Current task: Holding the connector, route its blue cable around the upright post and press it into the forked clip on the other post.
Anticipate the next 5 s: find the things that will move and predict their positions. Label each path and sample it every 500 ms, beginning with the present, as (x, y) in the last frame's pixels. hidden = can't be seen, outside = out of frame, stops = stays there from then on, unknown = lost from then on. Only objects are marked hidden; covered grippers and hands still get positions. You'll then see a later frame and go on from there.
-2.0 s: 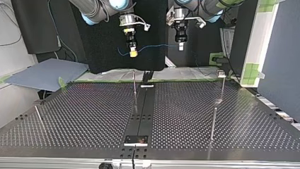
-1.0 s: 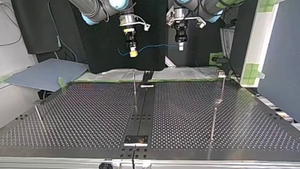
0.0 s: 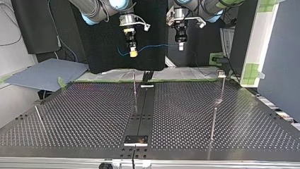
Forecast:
blue cable with connector: (153, 46) (153, 46) (153, 46) (153, 46) (157, 44) (157, 42) (158, 44) (159, 51) (162, 61) (164, 69) (166, 77)
robot's left gripper: (181, 49) (181, 49) (181, 49) (181, 49) (180, 46) (180, 45) (183, 44) (184, 54) (194, 57) (201, 63) (209, 74)
robot's right gripper: (134, 54) (134, 54) (134, 54) (134, 54) (139, 52) (140, 46) (140, 51) (141, 60) (140, 70) (137, 79) (133, 88)

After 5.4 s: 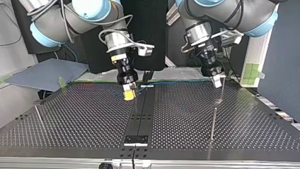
blue cable with connector: (168, 84) (174, 95) (179, 103) (183, 108) (179, 109) (177, 109) (175, 109) (173, 109) (175, 106) (177, 102) (177, 98)
robot's left gripper: (218, 85) (229, 105) (237, 123) (250, 134) (240, 134) (230, 130) (229, 129) (220, 125) (217, 124) (218, 121) (217, 121)
robot's right gripper: (132, 94) (135, 101) (141, 105) (144, 107) (142, 108) (140, 108) (138, 108) (138, 104) (139, 100) (140, 93) (143, 85)

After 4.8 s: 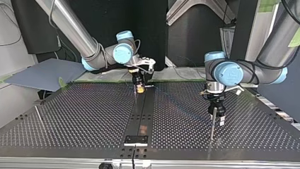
blue cable with connector: (177, 99) (178, 96) (179, 93) (177, 89) (173, 86) (170, 83) (172, 79) (174, 78) stops
robot's left gripper: (218, 121) (217, 121) (217, 121) (217, 121) (217, 121) (217, 121) (216, 121) (215, 120) (213, 119) stops
robot's right gripper: (142, 87) (143, 81) (146, 71) (140, 64) (131, 56) (123, 53) (120, 52) (118, 56) (112, 59) (105, 66) (108, 67)

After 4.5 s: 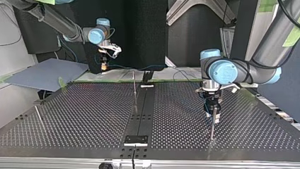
robot's left gripper: (213, 119) (212, 117) (210, 116) (210, 111) (220, 103) (234, 95) (239, 92) (254, 102) (245, 94) (223, 93) (226, 91)
robot's right gripper: (105, 66) (108, 67) (111, 67) (113, 66) (113, 66) (113, 66) (113, 66) (114, 67) (114, 67) stops

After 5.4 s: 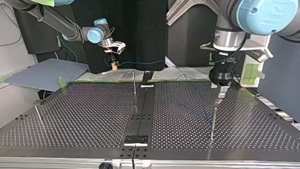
robot's left gripper: (218, 91) (217, 91) (225, 87) (233, 82) (234, 81) (234, 81) (229, 84) (207, 90) (191, 91) (194, 100) (192, 105)

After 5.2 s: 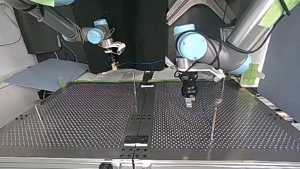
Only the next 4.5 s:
robot's left gripper: (190, 102) (196, 97) (198, 101) (200, 104) (203, 105) (204, 108) (199, 104) (197, 99) (203, 98) (202, 95)

